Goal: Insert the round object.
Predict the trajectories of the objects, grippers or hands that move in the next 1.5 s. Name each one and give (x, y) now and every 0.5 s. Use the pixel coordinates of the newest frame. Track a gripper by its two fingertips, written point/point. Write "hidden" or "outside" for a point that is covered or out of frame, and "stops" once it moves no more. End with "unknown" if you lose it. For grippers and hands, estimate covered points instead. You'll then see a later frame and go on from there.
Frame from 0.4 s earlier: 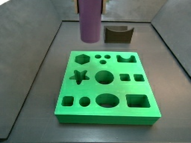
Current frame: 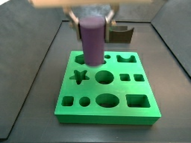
purple cylinder: (93, 41) (107, 62) (103, 68) (99, 73)
green board with shaped holes: (106, 86) (106, 86) (103, 86) (99, 87)
robot gripper: (80, 40)/(107, 42) (95, 62)/(119, 62) (91, 67)/(115, 68) (88, 72)/(110, 73)

